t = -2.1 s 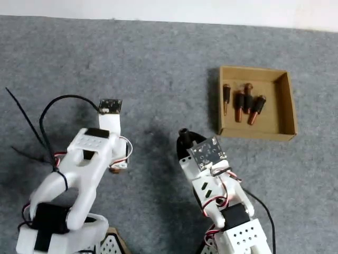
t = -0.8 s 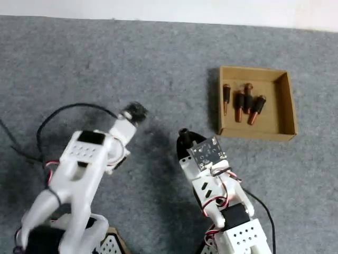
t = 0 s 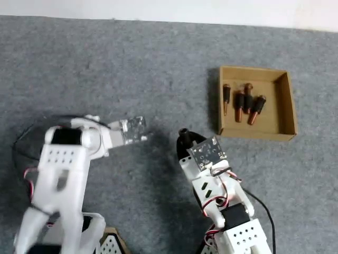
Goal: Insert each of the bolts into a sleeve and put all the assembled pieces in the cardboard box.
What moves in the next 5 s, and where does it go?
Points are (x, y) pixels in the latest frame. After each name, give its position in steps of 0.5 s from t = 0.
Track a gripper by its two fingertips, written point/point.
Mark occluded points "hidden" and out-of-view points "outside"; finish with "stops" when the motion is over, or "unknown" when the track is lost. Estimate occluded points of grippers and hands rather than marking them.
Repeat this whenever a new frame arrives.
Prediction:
copper bolt: hidden hidden (117, 142) (117, 142) (116, 141) (116, 137) (116, 136) (116, 135) (115, 134) (109, 129) (103, 124)
black sleeve: (185, 138) (185, 138) (185, 138) (185, 138) (185, 138) (185, 138) (185, 138) (185, 138) (185, 137) (182, 134) (178, 130)
left gripper: (80, 151)/(82, 158) (96, 143)/(98, 151) (104, 139)/(110, 146) (101, 139)/(116, 140) (100, 140)/(118, 135) (103, 144)/(115, 129) (104, 143)/(113, 128) (104, 139)/(111, 129) (103, 135)/(108, 128) (98, 126)/(103, 120) (92, 116)/(98, 112)
right gripper: (179, 139)/(190, 133) (179, 139)/(190, 133) (179, 139)/(190, 133) (179, 139)/(190, 133) (179, 139)/(190, 133) (179, 139)/(190, 133) (179, 139)/(190, 133) (179, 139)/(190, 133) (178, 138)/(189, 132) (175, 135)/(186, 128) (171, 131)/(183, 124)

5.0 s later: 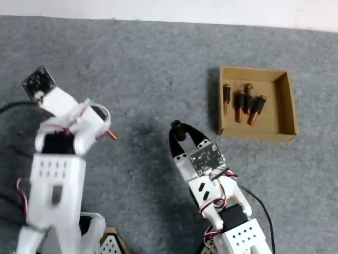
copper bolt: (103, 124) (125, 118) (145, 127) (154, 130) (148, 123) (154, 133) (162, 142) (169, 145) (174, 141) (202, 125) (234, 108)
black sleeve: (178, 130) (167, 138) (163, 141) (163, 141) (163, 142) (163, 143) (164, 144) (167, 142) (172, 138) (201, 123) (234, 106)
left gripper: (92, 116)/(98, 112) (114, 111)/(123, 105) (136, 119)/(144, 114) (144, 122)/(154, 117) (137, 115)/(147, 110) (143, 125)/(153, 120) (149, 136)/(162, 132) (139, 140)/(171, 135) (114, 126)/(141, 110) (103, 119)/(118, 109) (100, 118)/(105, 119)
right gripper: (171, 131)/(183, 124) (160, 139)/(170, 131) (156, 143)/(166, 134) (156, 143)/(166, 134) (156, 143)/(166, 134) (157, 144)/(167, 135) (158, 144)/(168, 135) (159, 142)/(169, 133) (164, 138)/(174, 130) (194, 121)/(205, 116) (227, 102)/(240, 100)

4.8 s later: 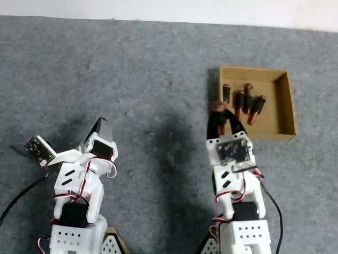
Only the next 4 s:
copper bolt: (220, 119) (255, 91) hidden hidden hidden (268, 111) stops
black sleeve: (220, 117) (255, 88) hidden hidden hidden (268, 107) stops
left gripper: (100, 119)/(105, 119) (100, 118)/(105, 119) (100, 118)/(105, 119) (100, 118)/(105, 119) (100, 119)/(105, 120) (100, 120)/(105, 121) (99, 154)/(103, 154) (99, 170)/(104, 170) (99, 170)/(104, 171)
right gripper: (213, 113)/(226, 111) (248, 85)/(261, 84) (255, 96)/(268, 96) (262, 106)/(275, 108) (242, 119)/(252, 120) (221, 131)/(229, 132) (216, 144)/(222, 144) (210, 156)/(215, 156) (209, 158)/(214, 157)

